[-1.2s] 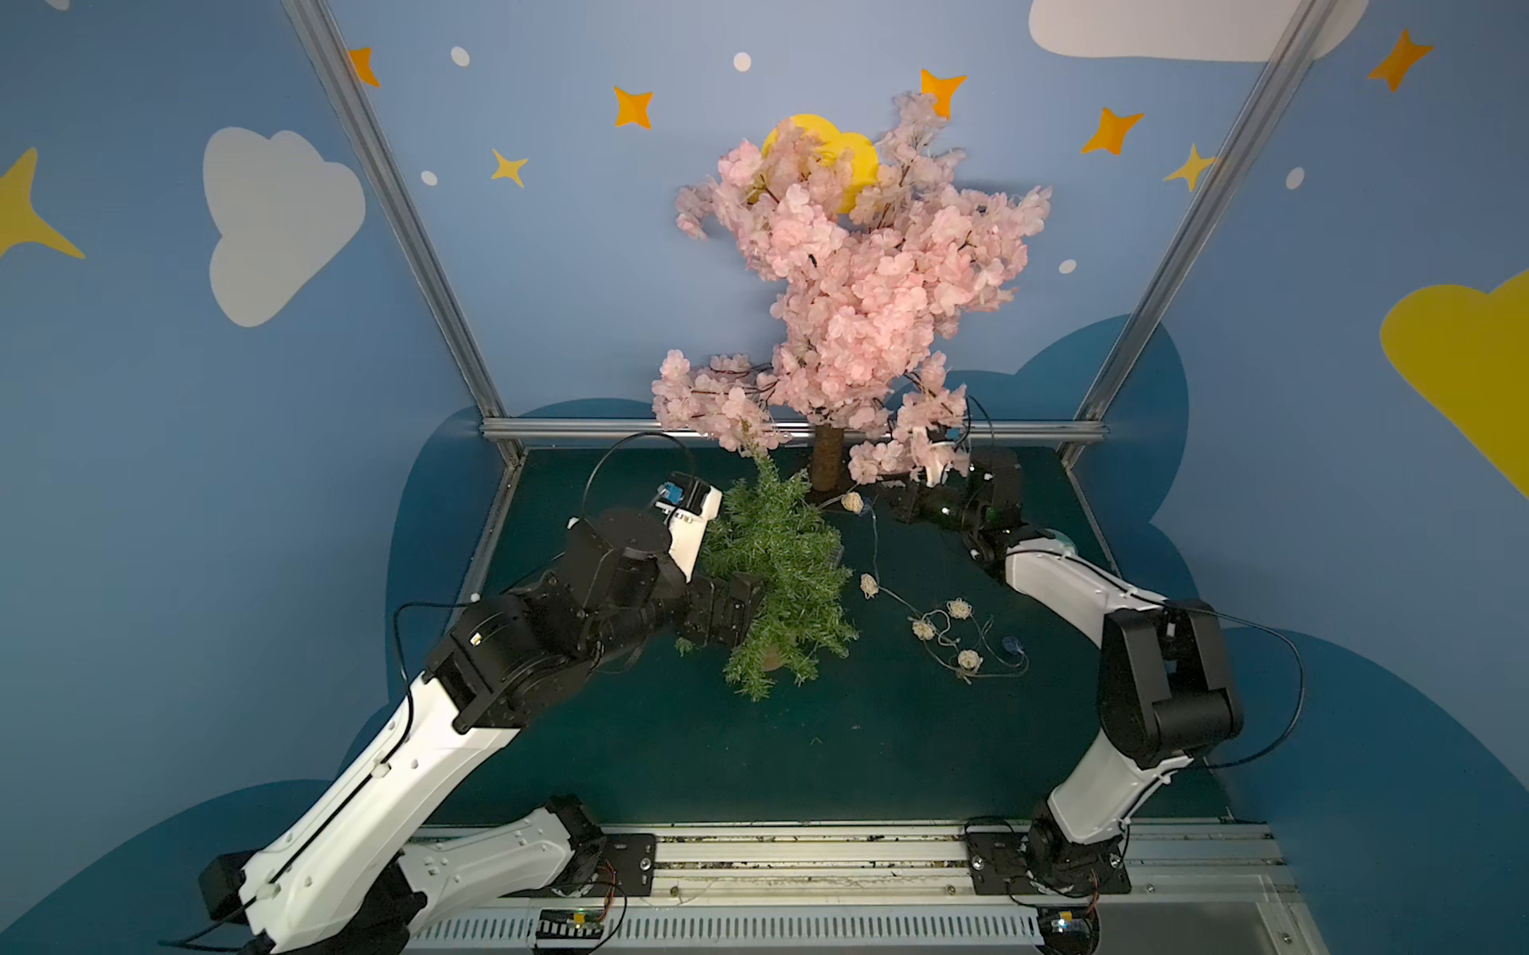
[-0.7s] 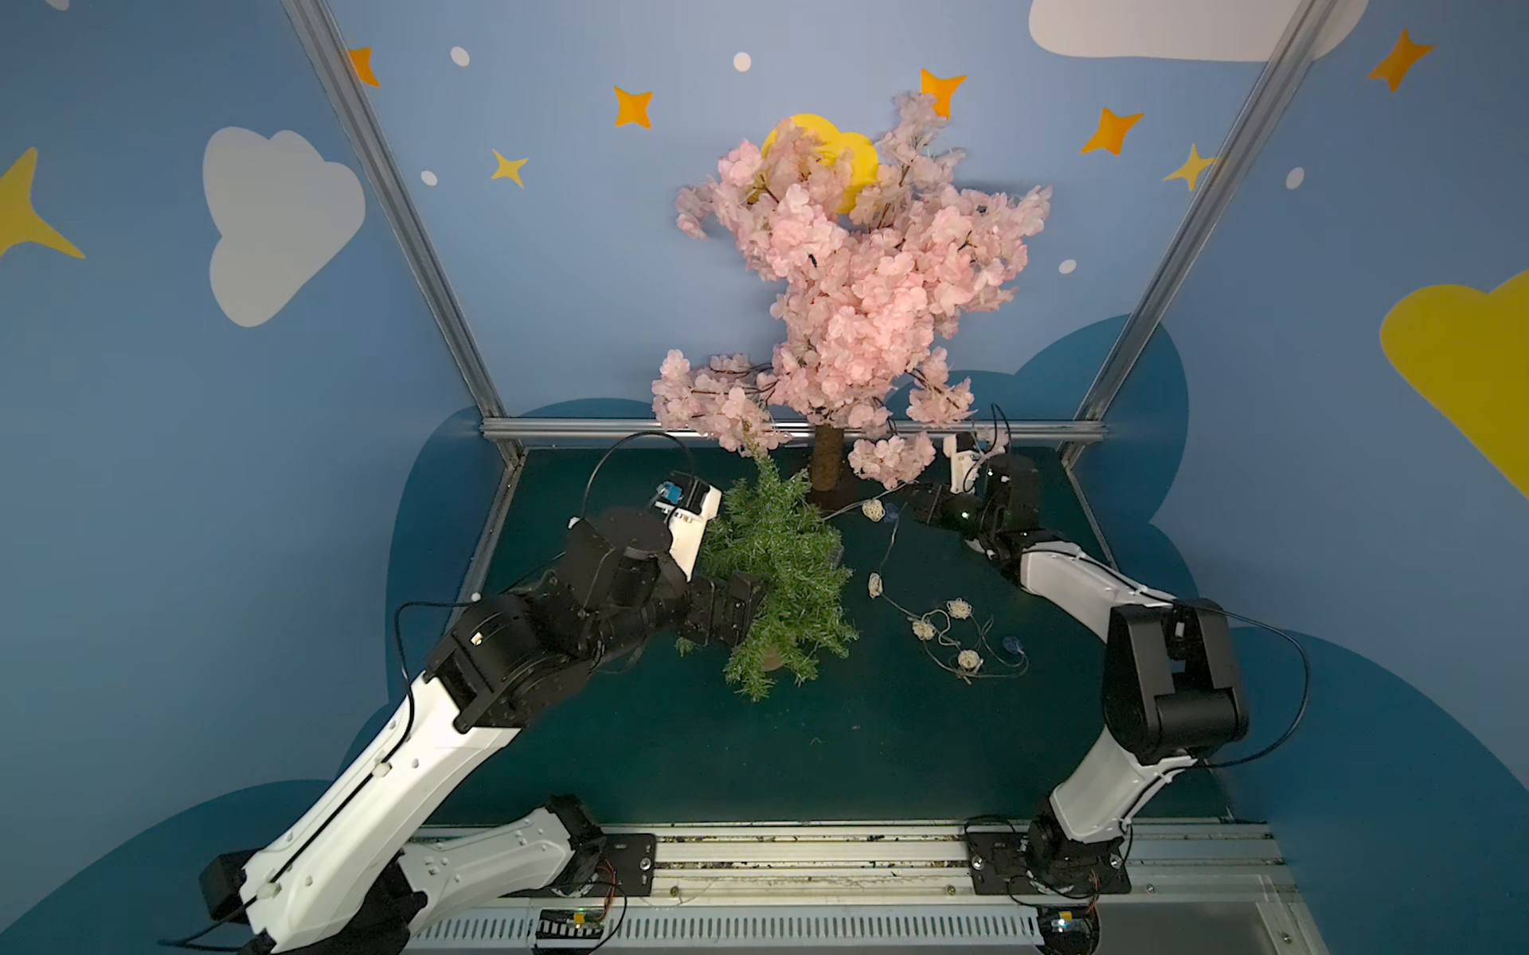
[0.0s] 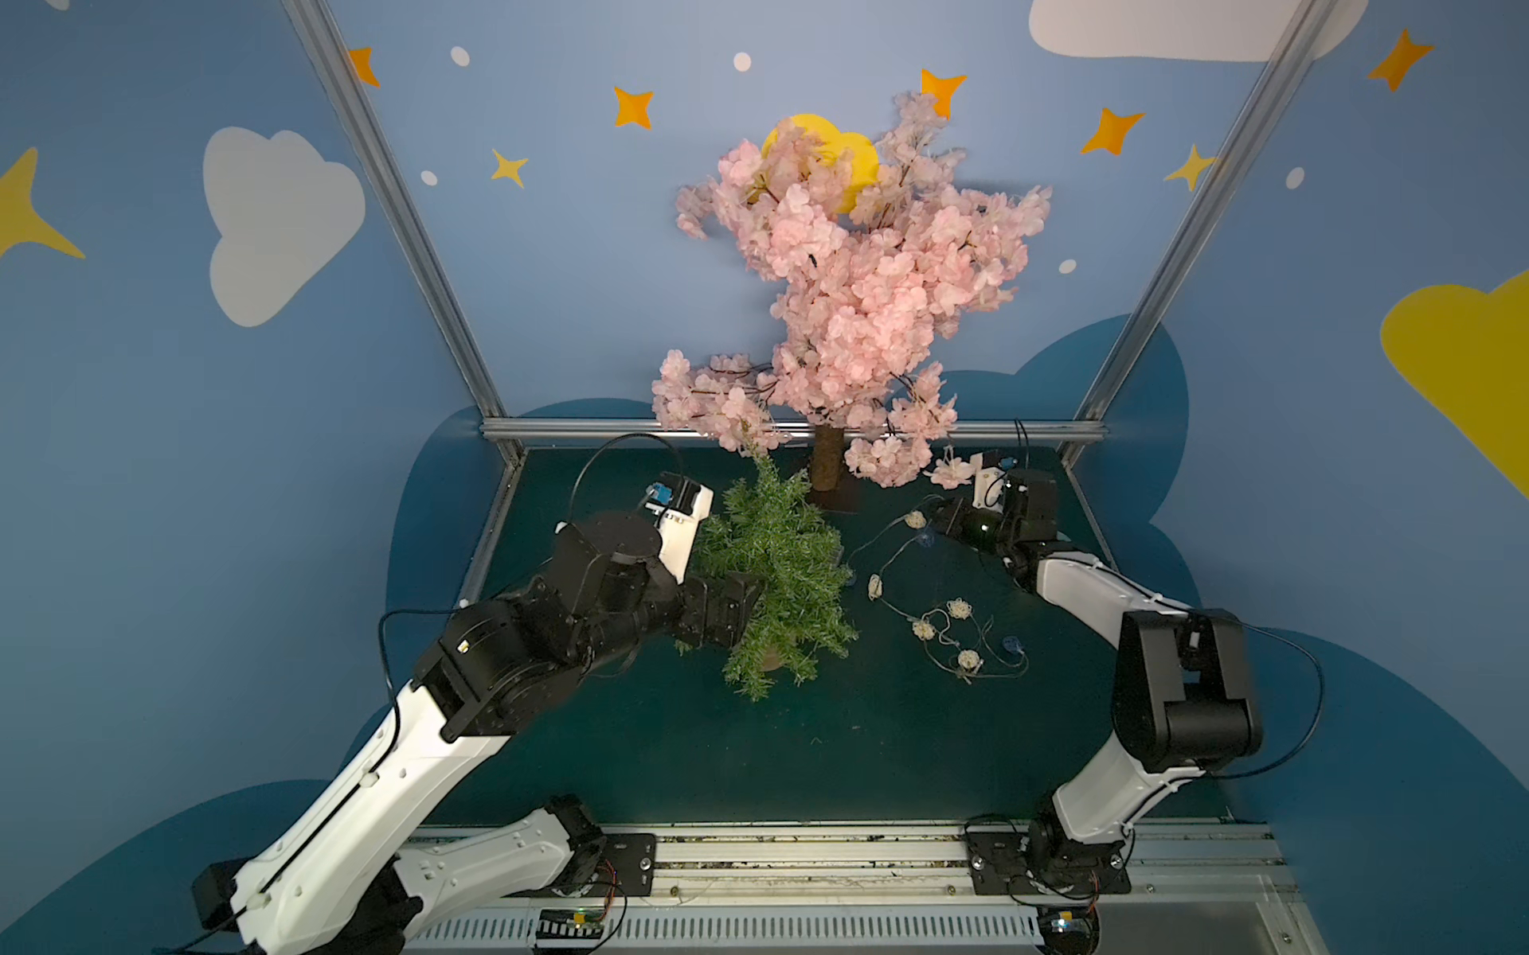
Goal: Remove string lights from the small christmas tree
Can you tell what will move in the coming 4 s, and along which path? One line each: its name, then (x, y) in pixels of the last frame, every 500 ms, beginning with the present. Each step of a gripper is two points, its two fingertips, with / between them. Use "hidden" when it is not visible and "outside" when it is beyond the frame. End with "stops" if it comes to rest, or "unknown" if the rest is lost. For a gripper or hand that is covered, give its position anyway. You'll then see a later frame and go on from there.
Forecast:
string lights with woven balls: (934, 604) (942, 607) (950, 613) (959, 616) (966, 621) (972, 630) (972, 633) stops
left gripper: (769, 594)/(762, 621) (722, 580)/(718, 613) (662, 569)/(667, 606) (636, 573)/(646, 608) (636, 577)/(644, 609) (640, 580)/(645, 609) (652, 597)/(652, 623) stops
right gripper: (929, 516)/(932, 506) (974, 536)/(978, 527) (1023, 574)/(1028, 564) (1054, 612)/(1058, 603) (1034, 617)/(1038, 604) (984, 602)/(989, 585) (965, 587)/(972, 556) (944, 626)/(948, 592) (946, 614)/(953, 583)

